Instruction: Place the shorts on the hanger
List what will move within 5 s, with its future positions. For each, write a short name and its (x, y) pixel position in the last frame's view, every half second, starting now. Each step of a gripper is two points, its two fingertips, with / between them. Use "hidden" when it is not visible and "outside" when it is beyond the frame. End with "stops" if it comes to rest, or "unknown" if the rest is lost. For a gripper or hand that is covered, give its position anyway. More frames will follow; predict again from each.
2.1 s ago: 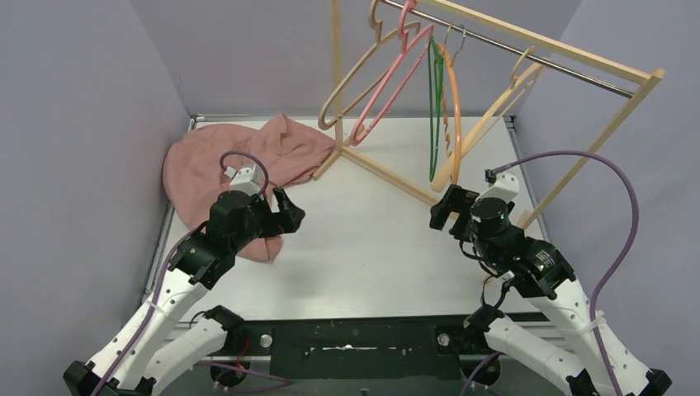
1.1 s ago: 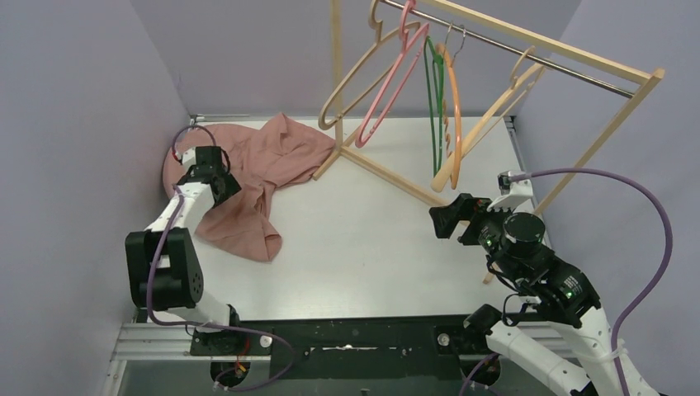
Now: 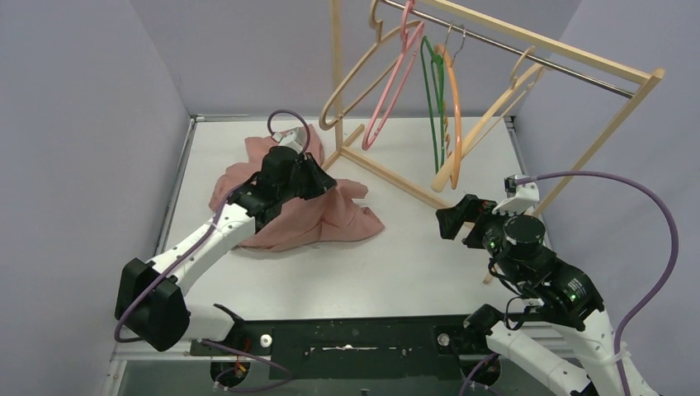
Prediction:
pink shorts: (293, 201) (295, 202) (296, 202) (300, 202) (311, 201) stops
robot's left gripper: (333, 181)/(334, 181) (271, 187)/(281, 180) (231, 225)/(246, 210) (257, 243)/(267, 233) (299, 231)/(308, 223) (256, 203)/(277, 190) (221, 210)/(247, 198) (215, 213)/(241, 202) (219, 214)/(244, 203) stops
robot's right gripper: (439, 210)/(472, 214) (437, 210)/(470, 215) (436, 210)/(469, 215) (428, 213)/(460, 218) (420, 213)/(449, 218) (381, 222)/(410, 221) (322, 236)/(346, 223) (301, 247)/(318, 228) (299, 262)/(310, 239) (300, 269)/(307, 241) (300, 269)/(306, 241)

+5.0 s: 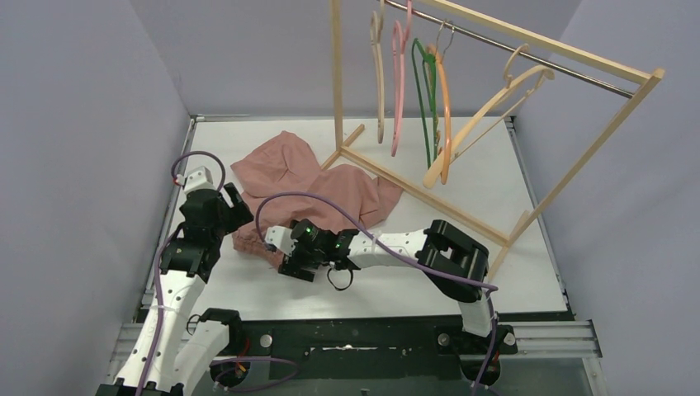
pink shorts: (306, 201) (307, 200) (308, 198) (311, 197) (310, 197) (309, 195) (309, 194) (314, 192) (343, 208) (337, 231) (334, 232)
robot's left gripper: (220, 217)/(245, 206) (223, 216)/(246, 206) (248, 207)/(265, 203) (278, 225)/(291, 222) (299, 249)/(309, 243) (294, 230)/(303, 224) (286, 224)/(293, 220) (286, 204)/(286, 204) (263, 176)/(263, 176) (273, 198)/(273, 198) (279, 222)/(279, 222)
robot's right gripper: (300, 268)/(306, 241) (310, 241)/(310, 241) (328, 191)/(328, 191) (344, 177)/(344, 177) (346, 177)/(346, 177) (348, 177)/(348, 177) (349, 177)/(349, 177) (359, 180)/(359, 180) (396, 195)/(396, 195) (389, 203)/(402, 202) (374, 127)/(395, 129)

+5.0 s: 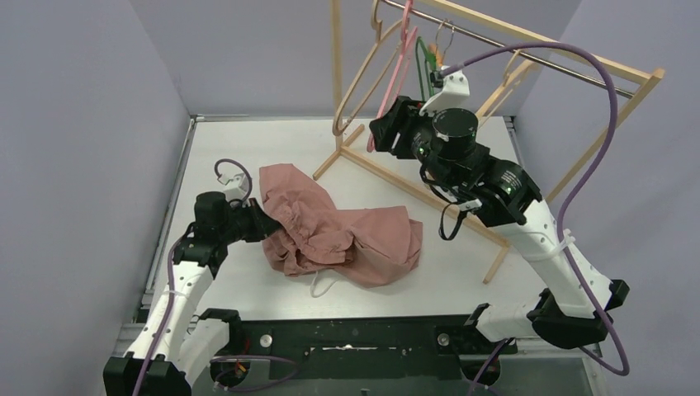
pink plastic hanger: (396, 74) (393, 74) (396, 74) (399, 73) (402, 72) (402, 72) (394, 94) (384, 145) (388, 199) (361, 234) (350, 240)
robot's left gripper: (279, 223)/(279, 223) (279, 219)/(279, 219) (278, 218)/(278, 218) (279, 218)/(279, 218) (278, 218)/(278, 218) (279, 218)/(279, 218) (276, 217)/(276, 217) (269, 214)/(269, 214) (267, 207)/(267, 207) stops
robot's right gripper: (373, 124)/(394, 125) (368, 94)/(394, 98) (380, 104)/(392, 106) (399, 109)/(401, 109) (402, 106)/(404, 106) (411, 93)/(413, 92) (399, 124)/(400, 124) (397, 177)/(398, 177) (414, 224)/(415, 223) (397, 254)/(398, 253) (383, 259)/(384, 258)

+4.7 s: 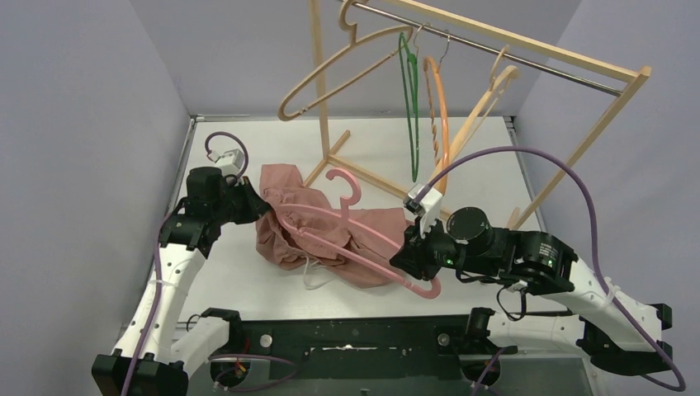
pink shorts: (329, 232) (329, 232) (329, 229) (325, 223) (316, 204) (318, 210) (320, 223) (320, 231) (315, 234) (309, 238) (310, 241)
pink plastic hanger: (354, 240) (348, 240) (337, 220) (330, 207) (328, 191) (327, 200) (325, 214) (319, 221) (318, 213) (318, 204) (323, 200)
robot's left gripper: (268, 205)/(268, 205) (269, 206)/(269, 206) (279, 196)/(279, 196) (288, 187)/(288, 187) (270, 178)/(279, 182) (277, 184)/(287, 205) (295, 181)/(299, 204) (309, 198)/(308, 215) (309, 218)/(309, 220) (296, 208)/(297, 210) (291, 197)/(292, 199)
robot's right gripper: (391, 259)/(392, 258) (384, 255)/(385, 254) (372, 238)/(373, 237) (357, 232)/(358, 231) (360, 225)/(361, 224) (368, 234)/(369, 233) (370, 246)/(371, 245) (369, 245)/(369, 244) (371, 241)/(378, 228) (394, 222)/(412, 212) (363, 223)/(377, 216)

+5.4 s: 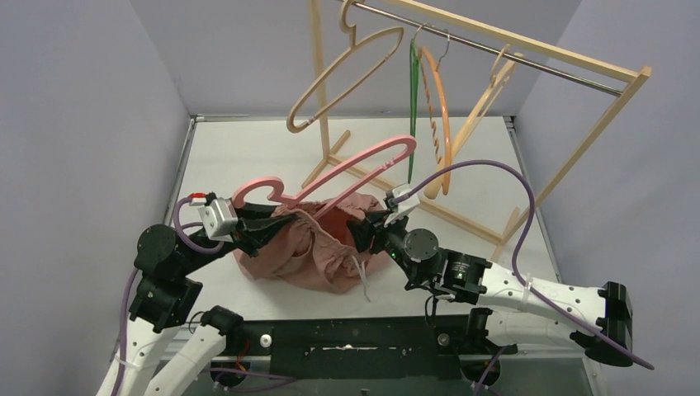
pink shorts: (312, 244) (312, 249) (315, 251) (324, 248) (329, 246) (326, 247) (323, 250) (323, 256) (339, 254) (349, 249) (352, 241)
pink plastic hanger: (327, 197) (329, 204) (333, 210) (338, 215) (341, 218) (333, 221) (328, 226) (329, 235) (346, 227) (356, 220) (356, 216)
robot's left gripper: (294, 208)/(295, 210) (297, 214)/(297, 216) (299, 220)/(300, 222) (303, 225)/(304, 227) (302, 219)/(302, 221) (300, 215)/(300, 217) (307, 223)/(307, 225) (314, 229)/(314, 231) (315, 228)/(315, 233) (291, 209)/(298, 227) (313, 214)/(317, 231)
robot's right gripper: (350, 220)/(365, 213) (355, 223)/(368, 218) (374, 217)/(374, 217) (423, 200)/(424, 200) (428, 202)/(428, 202) (381, 208)/(390, 207) (383, 201)/(400, 190) (320, 222)/(333, 200) (311, 211)/(312, 210) (359, 181)/(360, 180) (358, 174)/(359, 173)

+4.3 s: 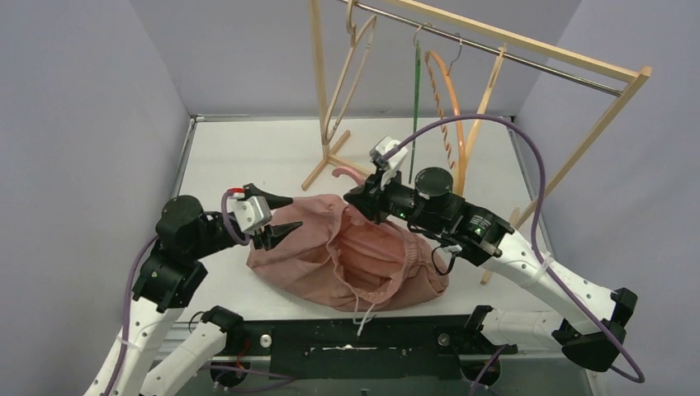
pink shorts: (348, 253) (350, 245) (353, 237) (354, 233) (356, 232) (361, 235) (363, 235) (362, 234) (356, 231) (348, 232) (336, 225)
pink plastic hanger: (355, 222) (356, 218) (356, 214) (357, 212) (357, 211) (357, 214) (355, 211) (353, 210) (347, 205) (338, 205) (329, 206)
robot's left gripper: (295, 201)/(302, 219) (305, 217)/(310, 234) (320, 211)/(324, 227) (330, 208)/(336, 222) (325, 197)/(325, 197) (316, 176)/(316, 176) (312, 177)/(312, 177) (307, 172)/(318, 182) (322, 172)/(331, 188) (332, 172)/(340, 186) (331, 182)/(333, 184)
robot's right gripper: (346, 195)/(346, 194) (359, 176)/(360, 175) (358, 172)/(359, 171) (356, 172)/(357, 171) (359, 174)/(360, 173) (361, 192)/(361, 191) (344, 188)/(345, 187) (349, 179)/(350, 178) (343, 174)/(344, 173) (329, 173)/(330, 172) (334, 189)/(352, 175)

